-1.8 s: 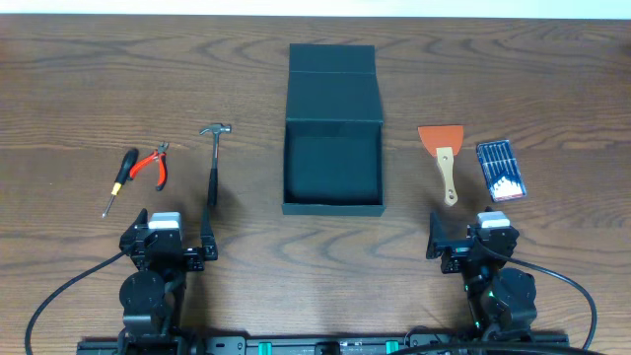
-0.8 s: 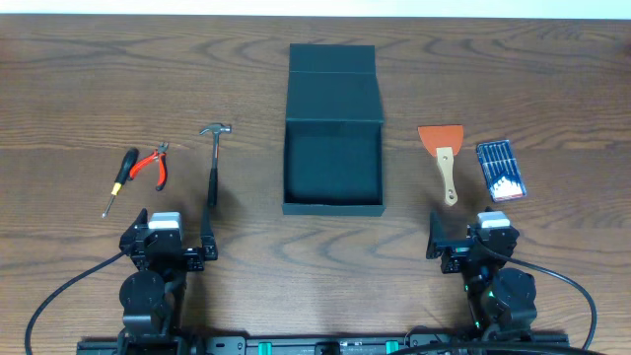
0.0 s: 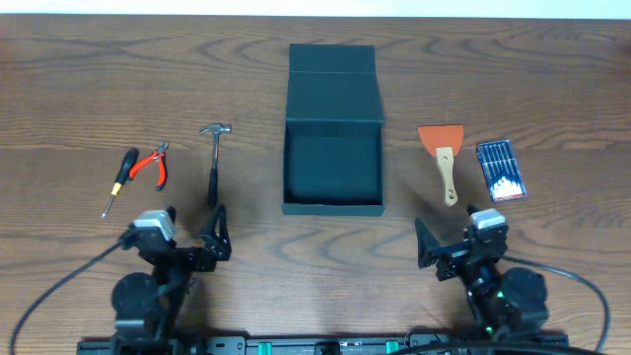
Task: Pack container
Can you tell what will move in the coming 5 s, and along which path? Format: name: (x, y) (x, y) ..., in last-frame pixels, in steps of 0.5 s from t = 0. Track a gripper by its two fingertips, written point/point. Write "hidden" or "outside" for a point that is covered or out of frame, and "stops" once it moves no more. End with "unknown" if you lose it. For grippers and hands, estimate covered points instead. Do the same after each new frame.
blue precision screwdriver pack: (501, 171) (501, 171) (501, 171) (501, 171) (501, 171) (501, 171) (500, 171) (496, 129) (424, 123) (336, 156) (336, 168)
left gripper: (171, 208)/(221, 206) (190, 167)/(217, 185) (209, 126)/(213, 164) (199, 134)/(201, 173) stops
right gripper: (418, 219)/(471, 207) (453, 164)/(477, 177) (487, 108)/(482, 146) (499, 123)/(496, 154) (492, 138)/(498, 165) (484, 145)/(489, 173) (482, 150)/(486, 176) (480, 109)/(483, 137) (416, 104)/(415, 135) (336, 141)/(330, 171) (336, 153)/(333, 182)

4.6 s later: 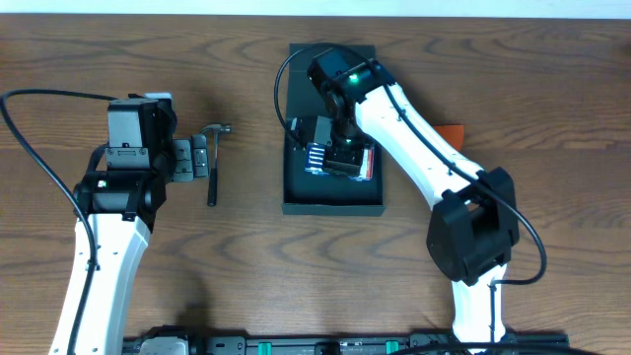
blue precision screwdriver pack: (339, 161) (335, 170) (331, 176) (330, 181) stops
right gripper: (337, 146)/(333, 176) (336, 155)/(333, 184) (333, 161)/(331, 189) (340, 156)/(341, 184) (416, 108)/(416, 139) (452, 97)/(452, 131) (437, 127)/(436, 159) (432, 136)/(432, 166) (433, 142)/(432, 169) (437, 151)/(438, 171) (436, 150)/(438, 168)

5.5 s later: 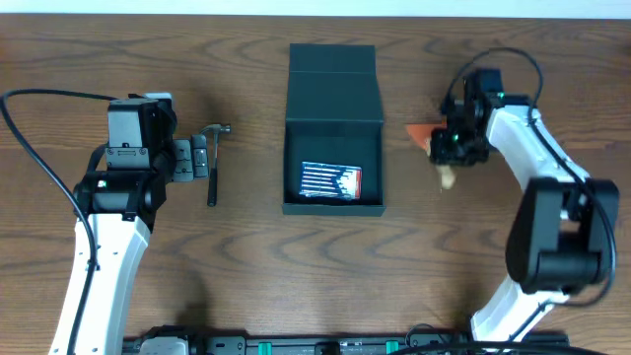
orange scraper with wooden handle: (435, 150) (355, 80) (350, 112) (334, 148) (325, 158) (321, 149) (328, 165) stops
left gripper: (197, 137)/(199, 177) (197, 137)/(199, 177) (197, 137)/(199, 177) (197, 137)/(199, 177) (197, 137)/(199, 177) (197, 137)/(199, 177) (197, 137)/(199, 177) (197, 137)/(199, 177) (191, 139)/(206, 166) (180, 142)/(217, 148) (189, 142)/(226, 144)
right gripper: (434, 146)/(437, 164) (371, 82)/(377, 97) (365, 107)/(371, 121) (344, 137)/(351, 149) (333, 145)/(341, 156) (329, 138)/(337, 149) (324, 145)/(343, 165) (339, 125)/(359, 145) (398, 96)/(407, 119) (482, 65)/(475, 95) (498, 61)/(487, 94)

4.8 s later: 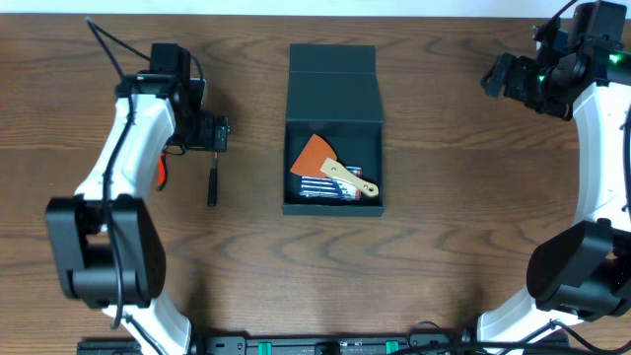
small claw hammer: (214, 163) (214, 163) (214, 163) (214, 163) (214, 163) (214, 163) (213, 163) (203, 154) (193, 144) hidden hidden
left gripper: (185, 140)/(223, 142) (194, 144)/(229, 147) (201, 147)/(235, 150) (200, 146)/(234, 148) (201, 150)/(232, 152) (205, 151)/(227, 152) (210, 150)/(221, 151) (202, 140)/(212, 142) (210, 132)/(219, 136) (260, 139)/(268, 145) (310, 146)/(317, 153)
right gripper: (499, 59)/(488, 92) (498, 63)/(486, 96) (497, 67)/(485, 101) stops

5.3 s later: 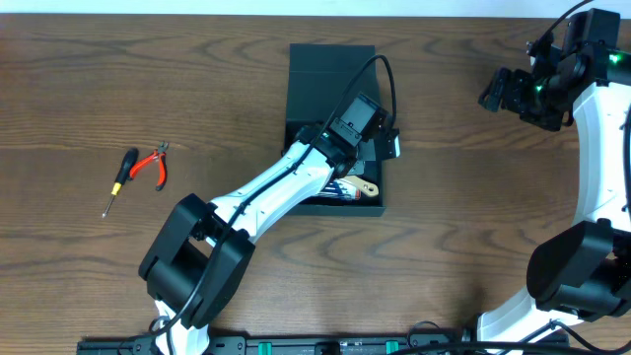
left gripper: (343, 151)/(349, 159) (336, 142)/(343, 151) (311, 125)/(327, 140) (311, 140)/(325, 154) (305, 155)/(314, 167) (298, 145)/(310, 157) (210, 147)/(238, 153) (147, 162)/(184, 165) (145, 167)/(179, 170) (155, 156)/(183, 160) (176, 133)/(199, 139)

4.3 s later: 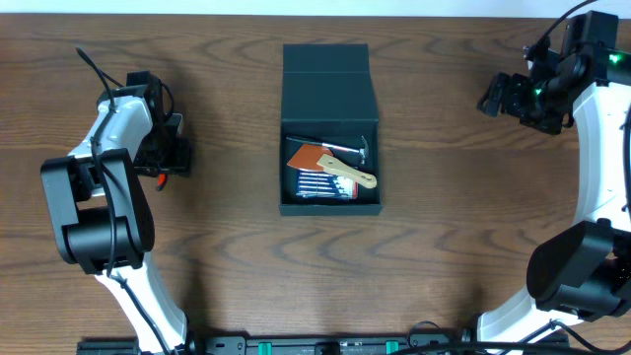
red-handled pliers: (152, 165) hidden hidden hidden (349, 152) stops
left gripper: (146, 167)/(175, 170) (166, 144)/(191, 149) (187, 121)/(207, 128) (256, 137)/(273, 147) (315, 153)/(330, 165) (281, 162)/(299, 176) (179, 161)/(201, 169) (112, 161)/(136, 165) (116, 161)/(139, 169) (120, 161)/(138, 169) (123, 162)/(135, 168)

